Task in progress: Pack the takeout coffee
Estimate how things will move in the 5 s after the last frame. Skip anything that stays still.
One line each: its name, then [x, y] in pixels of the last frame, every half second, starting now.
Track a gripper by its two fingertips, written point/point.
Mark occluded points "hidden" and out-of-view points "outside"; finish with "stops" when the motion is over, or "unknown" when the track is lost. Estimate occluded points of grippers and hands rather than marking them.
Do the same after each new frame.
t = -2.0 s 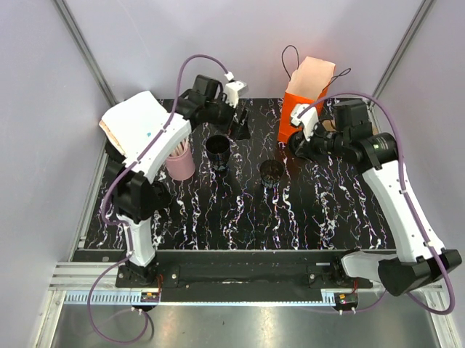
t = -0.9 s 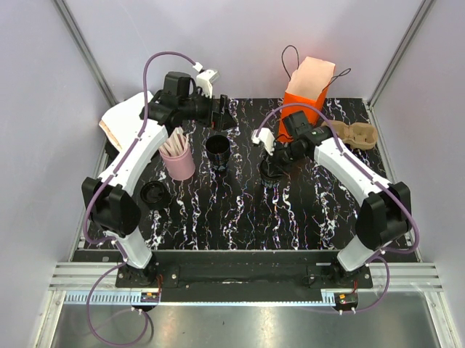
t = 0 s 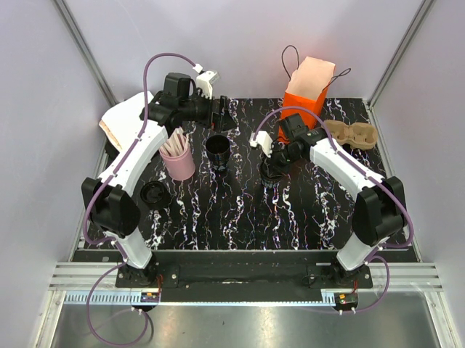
robot's left gripper: [218, 119]/[236, 125] [218, 119]/[236, 125] [219, 118]/[236, 125] [219, 118]/[236, 125] [219, 118]/[236, 125] [219, 118]/[236, 125] [219, 119]/[237, 125] [219, 119]/[237, 125] [220, 119]/[237, 125] [220, 119]/[237, 125] [241, 136]/[257, 144]
robot's right gripper: [270, 174]/[270, 174] [270, 175]/[270, 175] [269, 174]/[269, 174] [268, 173]/[268, 173] [268, 173]/[268, 173] [269, 173]/[269, 173] [269, 174]/[269, 174] [269, 174]/[269, 173] [268, 175]/[269, 172] [268, 171]/[275, 153] [291, 150]/[308, 134]

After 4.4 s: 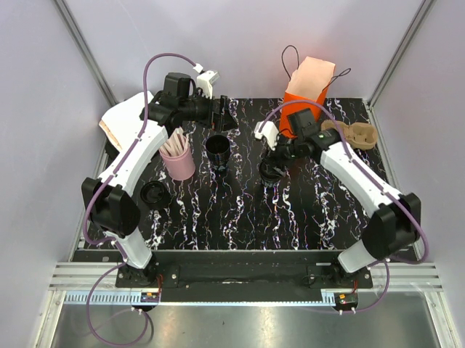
robot's left gripper: [220, 119]/[237, 125] [239, 134]/[255, 142] [253, 154]/[267, 159] [257, 156]/[271, 161] [259, 159]/[272, 163] [260, 164]/[272, 168] [260, 166]/[272, 169] [263, 168]/[272, 170] stops
robot's right gripper: [268, 172]/[274, 156] [289, 151]/[306, 134] [298, 156]/[318, 142] [298, 161]/[317, 149] [299, 162]/[317, 150] [298, 163]/[317, 151] [297, 166]/[314, 155] [293, 165]/[308, 157] [288, 165]/[296, 162] [289, 161]/[293, 162] [285, 162]/[288, 163]

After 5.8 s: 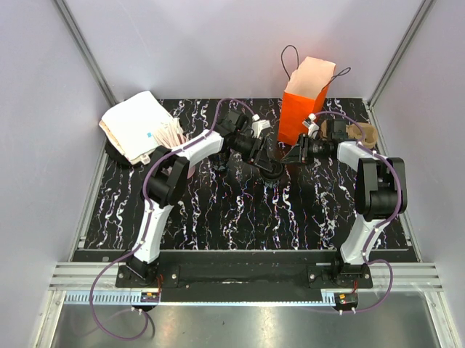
robot's right gripper: [281, 162]/[283, 163] [282, 163]/[283, 164] [280, 164]/[282, 164] [279, 163]/[283, 163] [281, 163]/[288, 162] [282, 169]/[287, 169] [282, 178]/[286, 178] [282, 177]/[285, 178] [282, 178]/[283, 179] [283, 176]/[286, 177] [286, 159]/[292, 161]

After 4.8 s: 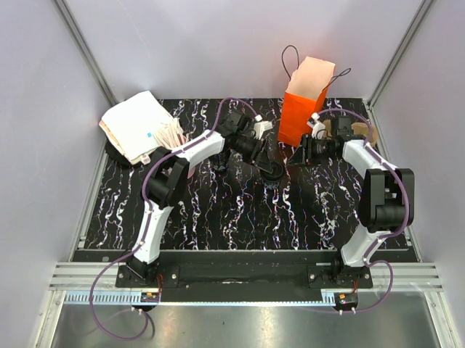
robot's right gripper: [287, 164]/[292, 165] [281, 160]/[288, 162] [276, 159]/[281, 161] [276, 161]/[281, 162] [277, 162]/[281, 162] [278, 164]/[284, 162] [287, 165]/[298, 165] [283, 176]/[293, 179] [278, 173]/[287, 177] [280, 172]/[285, 174] [278, 171]/[283, 172]

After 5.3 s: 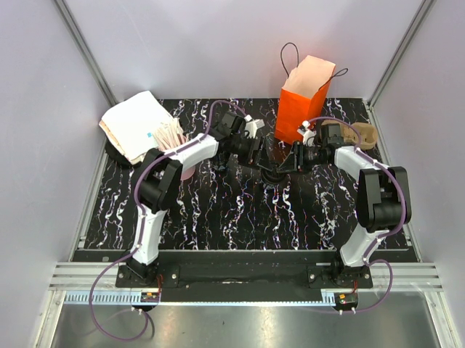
robot's left gripper: [259, 168]/[272, 169] [261, 166]/[272, 166] [260, 167]/[270, 167] [260, 168]/[268, 168] [262, 173]/[270, 173] [263, 171]/[270, 170] [263, 168]/[271, 167] [265, 168]/[271, 168] [268, 169]/[272, 169] [266, 167]/[273, 167] [270, 165]/[276, 165]

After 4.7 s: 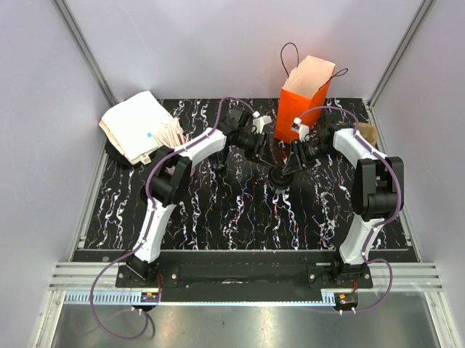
robot's left gripper: [268, 165]/[275, 165] [271, 165]/[276, 166] [272, 168]/[276, 169] [272, 170]/[276, 172] [263, 164]/[275, 167] [265, 158]/[276, 161] [264, 176]/[276, 178] [264, 173]/[278, 175] [268, 172]/[278, 174] [270, 169]/[280, 171] [272, 169]/[281, 172]
robot's right gripper: [284, 174]/[288, 173] [284, 174]/[289, 174] [284, 176]/[289, 175] [284, 178]/[289, 177] [282, 178]/[287, 177] [282, 178]/[288, 177] [282, 175]/[288, 175] [283, 173]/[289, 173] [282, 172]/[291, 172] [291, 167]/[300, 168] [294, 168]/[297, 170]

